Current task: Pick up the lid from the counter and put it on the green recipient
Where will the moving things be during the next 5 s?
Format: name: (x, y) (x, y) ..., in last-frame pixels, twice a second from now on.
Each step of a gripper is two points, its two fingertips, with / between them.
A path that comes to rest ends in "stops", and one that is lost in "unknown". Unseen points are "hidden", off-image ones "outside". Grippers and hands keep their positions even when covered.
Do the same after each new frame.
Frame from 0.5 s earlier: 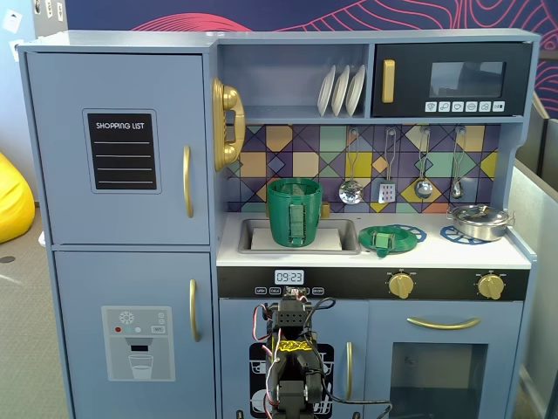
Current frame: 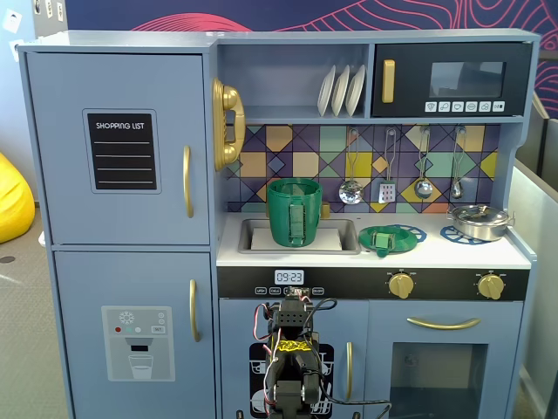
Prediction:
round green lid: (388, 239) (388, 239) (388, 239) (388, 239) (387, 232) (364, 203) (319, 166) (296, 176) (295, 181) stops
black robot gripper: (288, 309)/(307, 309) (320, 284)/(341, 284) (353, 259)/(375, 259) (374, 241)/(399, 243) (375, 233)/(395, 234) (354, 203)/(373, 204) (311, 167)/(331, 168) (290, 177)/(310, 177) (290, 182)/(310, 182) (289, 186)/(311, 186) (285, 178)/(310, 178)

